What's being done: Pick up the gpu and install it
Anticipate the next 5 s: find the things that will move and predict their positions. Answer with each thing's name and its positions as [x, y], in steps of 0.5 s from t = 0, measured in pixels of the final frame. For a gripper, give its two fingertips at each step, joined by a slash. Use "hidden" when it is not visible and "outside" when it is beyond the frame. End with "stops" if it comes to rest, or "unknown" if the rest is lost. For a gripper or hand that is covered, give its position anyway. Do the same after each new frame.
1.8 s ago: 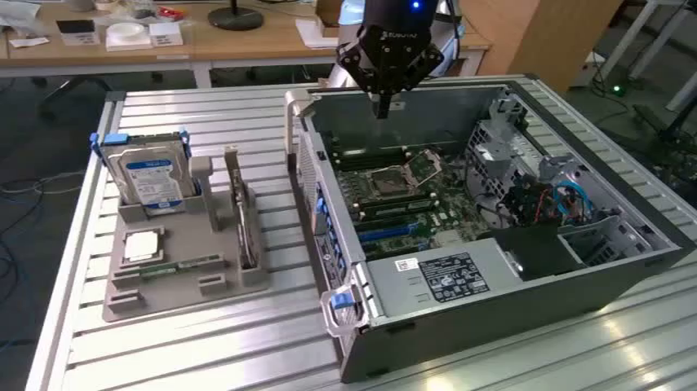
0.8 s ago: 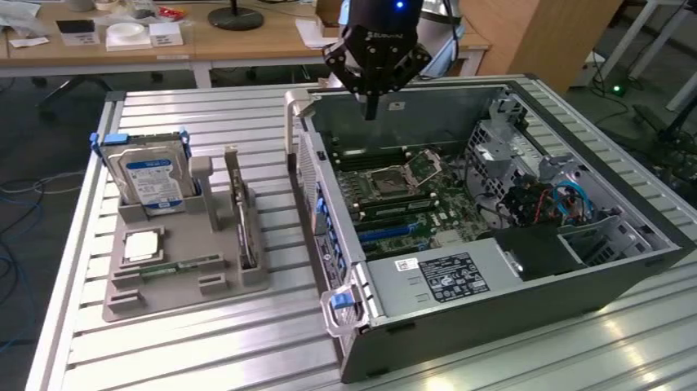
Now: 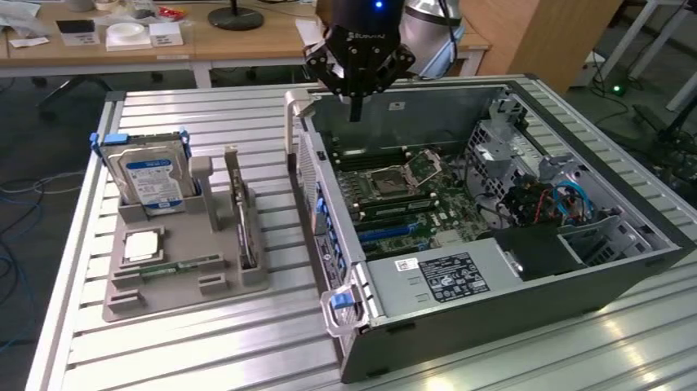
gripper: [352, 117]/[351, 117] [343, 118]/[342, 118] [334, 119]/[334, 119] [327, 120]/[326, 120] [318, 121]/[318, 121] [309, 122]/[308, 122] [298, 123]/[298, 123] [288, 124]/[288, 124] [277, 125]/[277, 125] [265, 126]/[265, 126] [254, 127]/[254, 127]

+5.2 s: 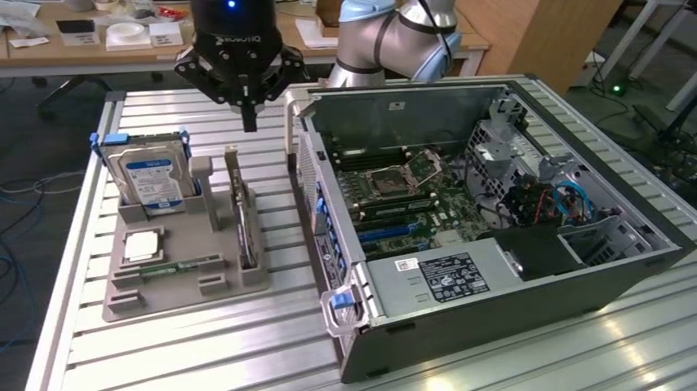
gripper: [249, 128]/[249, 128] [238, 129]/[238, 129] [226, 130]/[226, 130] [214, 131]/[214, 131] [208, 132]/[208, 132] [208, 132]/[208, 132] [208, 132]/[208, 132] [214, 132]/[202, 132] [222, 131]/[194, 132] [229, 129]/[185, 132] [232, 132]/[183, 138]

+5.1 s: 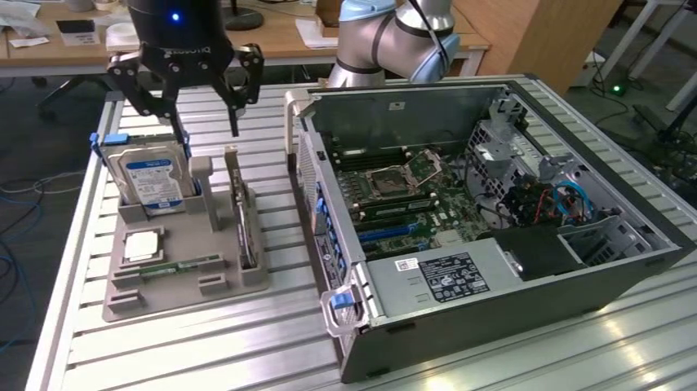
gripper: [232, 133]/[184, 139] [234, 139]/[187, 144] [240, 144]/[194, 150] [243, 149]/[197, 157] [243, 155]/[199, 162] [244, 160]/[200, 167] [245, 165]/[201, 173] [246, 171]/[203, 179] [247, 177]/[204, 184] [248, 183]/[206, 190] [250, 187]/[208, 194]

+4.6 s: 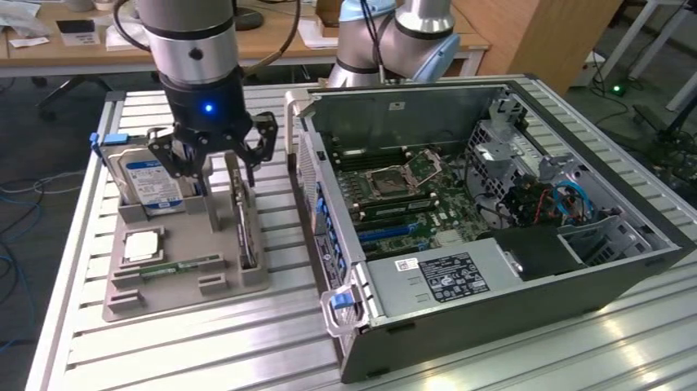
gripper: [248, 184]/[207, 191] [250, 188]/[208, 195] [251, 190]/[210, 196] [252, 194]/[212, 200] [254, 198]/[214, 204] [256, 202]/[216, 208] [257, 206]/[218, 212] [258, 211]/[220, 217] [260, 216]/[222, 223] [260, 220]/[223, 226] [261, 223]/[224, 229]

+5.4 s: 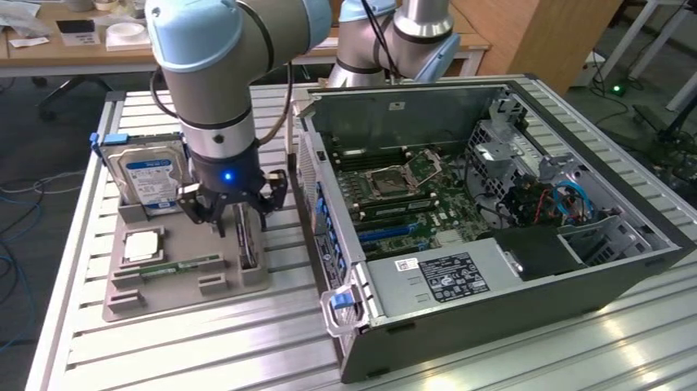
gripper: [261, 226]/[224, 232] [261, 228]/[225, 234] [261, 228]/[225, 234] [258, 230]/[230, 234] [256, 230]/[233, 234] [252, 231]/[238, 234] stops

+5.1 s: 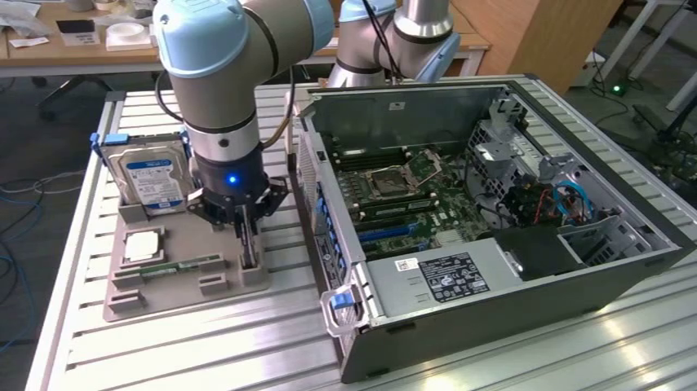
graphics card: [243, 214] [242, 209] [241, 202] [239, 193] [237, 183] [235, 173] [234, 163] [232, 153] [231, 142] [229, 130] [228, 119]
gripper: [252, 230]/[240, 232] [251, 224]/[239, 226] [250, 216]/[238, 218] [249, 206]/[236, 208] [247, 195]/[234, 197] [246, 183]/[232, 185] [244, 171]/[230, 173] [242, 158]/[227, 160] [240, 144]/[225, 145] [238, 129]/[222, 130] [239, 124]/[223, 126]

